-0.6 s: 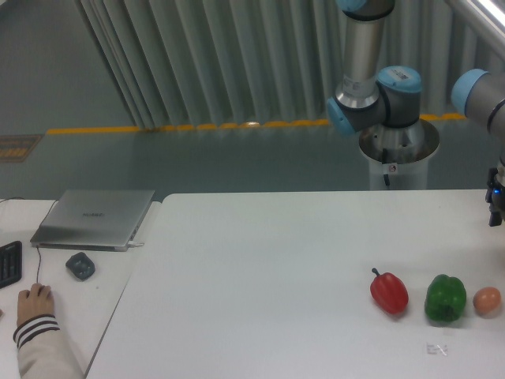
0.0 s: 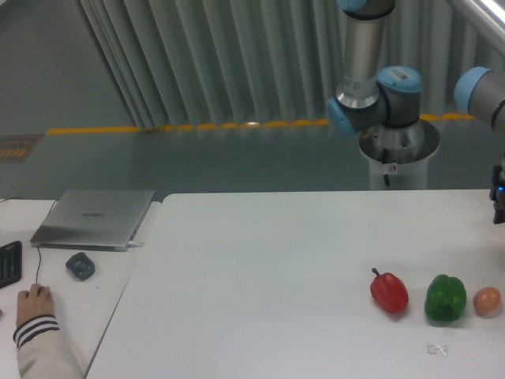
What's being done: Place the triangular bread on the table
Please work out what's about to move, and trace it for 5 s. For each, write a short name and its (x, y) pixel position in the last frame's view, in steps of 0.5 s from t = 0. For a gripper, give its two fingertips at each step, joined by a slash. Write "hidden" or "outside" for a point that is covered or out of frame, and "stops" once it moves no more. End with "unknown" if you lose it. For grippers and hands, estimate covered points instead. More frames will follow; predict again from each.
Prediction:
triangular golden bread: hidden hidden hidden hidden hidden hidden hidden hidden hidden (475, 238) (430, 267)
gripper: outside/(500, 223) outside outside outside outside outside outside outside outside (472, 219)/(469, 217) (455, 240)/(420, 217)

